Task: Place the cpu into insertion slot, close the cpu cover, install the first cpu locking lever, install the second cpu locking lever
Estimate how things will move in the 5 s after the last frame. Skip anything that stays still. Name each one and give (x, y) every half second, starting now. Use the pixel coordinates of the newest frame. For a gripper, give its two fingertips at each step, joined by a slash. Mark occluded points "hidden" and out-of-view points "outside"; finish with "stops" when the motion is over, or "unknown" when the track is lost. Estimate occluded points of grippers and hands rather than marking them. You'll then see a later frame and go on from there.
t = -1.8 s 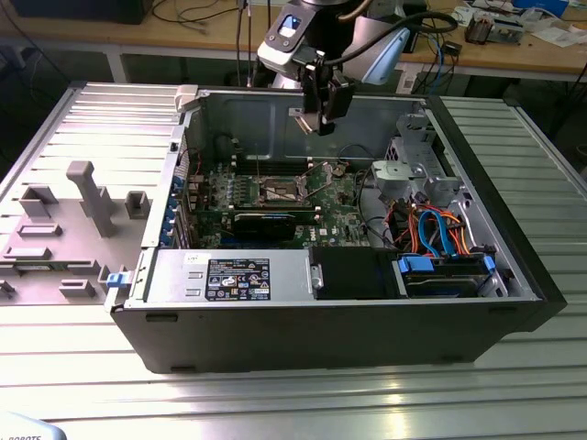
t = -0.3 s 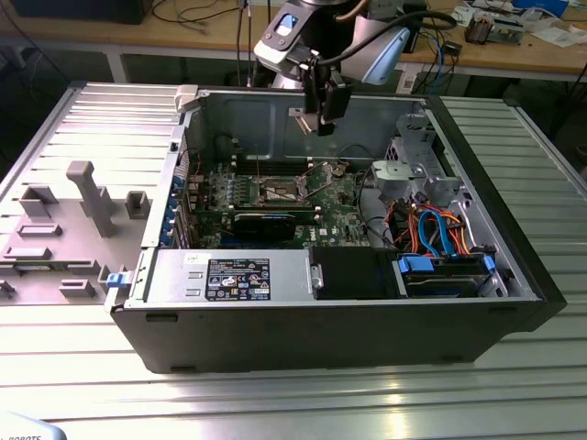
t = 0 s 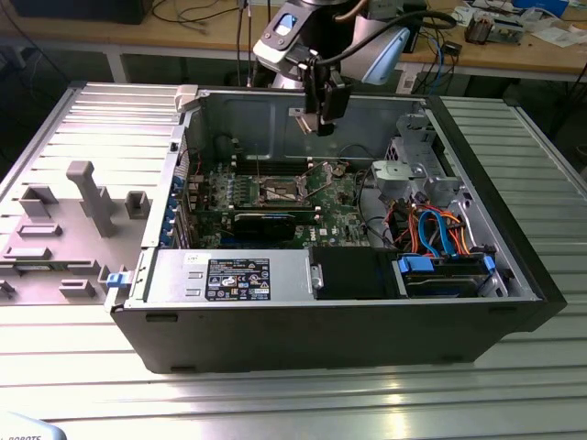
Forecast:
gripper: (323, 134)/(313, 116) (322, 134)/(314, 116) (322, 135)/(314, 117) (322, 135)/(315, 117) (322, 135)/(315, 117) (322, 135)/(315, 117) (321, 135)/(315, 117) (321, 135)/(316, 117) (319, 136)/(315, 117) (316, 136)/(312, 118) (314, 143)/(310, 125)

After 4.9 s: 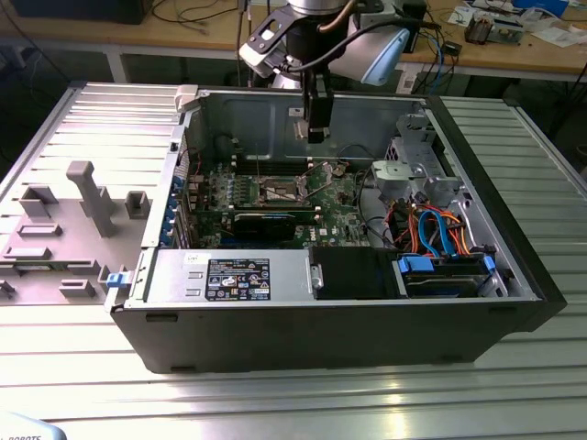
silver CPU chip: (312, 130) (310, 136) (309, 141) (308, 145) (308, 148) (308, 148) (308, 149) (307, 149) (300, 154) (295, 157) (294, 158)
gripper: (315, 141)/(311, 123) (313, 146)/(309, 128) (311, 153)/(308, 135) (310, 158)/(308, 140) (310, 160)/(308, 142) (310, 161)/(308, 142) (310, 161)/(308, 142) (308, 163)/(306, 144) (299, 167)/(297, 149) stops

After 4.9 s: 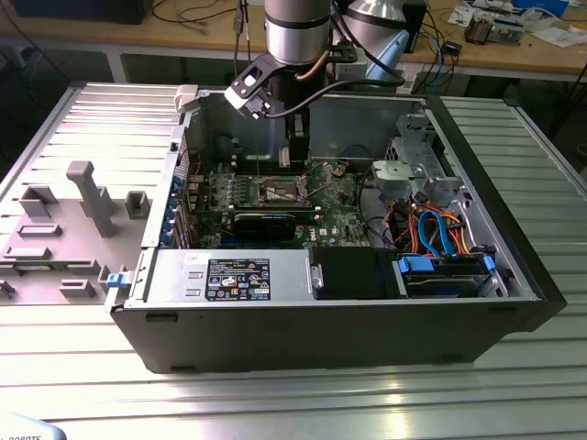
silver CPU chip: (294, 158) (294, 158) (294, 158) (294, 158) (292, 161) (291, 166) (288, 172) (285, 177) (282, 181) (280, 183) (280, 185)
gripper: (297, 169)/(295, 150) (297, 168)/(295, 150) (297, 168)/(295, 150) (297, 168)/(295, 150) (294, 172)/(292, 153) (292, 177)/(290, 159) (290, 182)/(288, 164) (288, 187)/(286, 168) (283, 191)/(282, 173) (282, 194)/(280, 176) (281, 196)/(280, 179)

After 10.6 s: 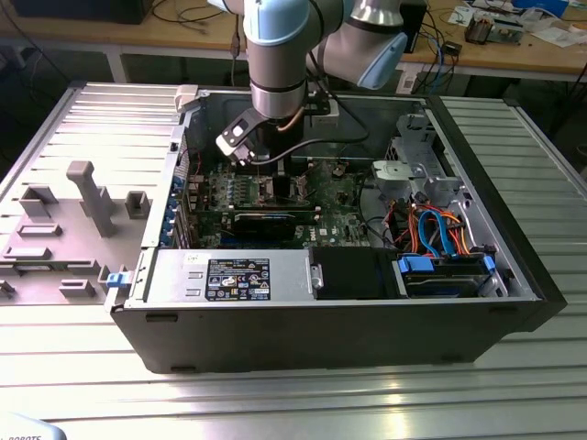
gripper: (282, 200)/(281, 177) (282, 197)/(281, 174) (282, 188)/(282, 174) (283, 181)/(283, 181) (283, 181)/(283, 181) stops

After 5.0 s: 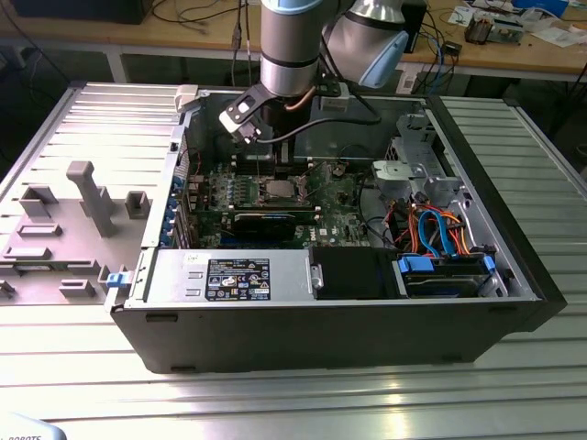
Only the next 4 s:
gripper: (281, 177)/(281, 177) (281, 176)/(281, 175) (281, 173)/(281, 173) (281, 171)/(281, 171) (281, 168)/(281, 168) (281, 164)/(281, 164) stops

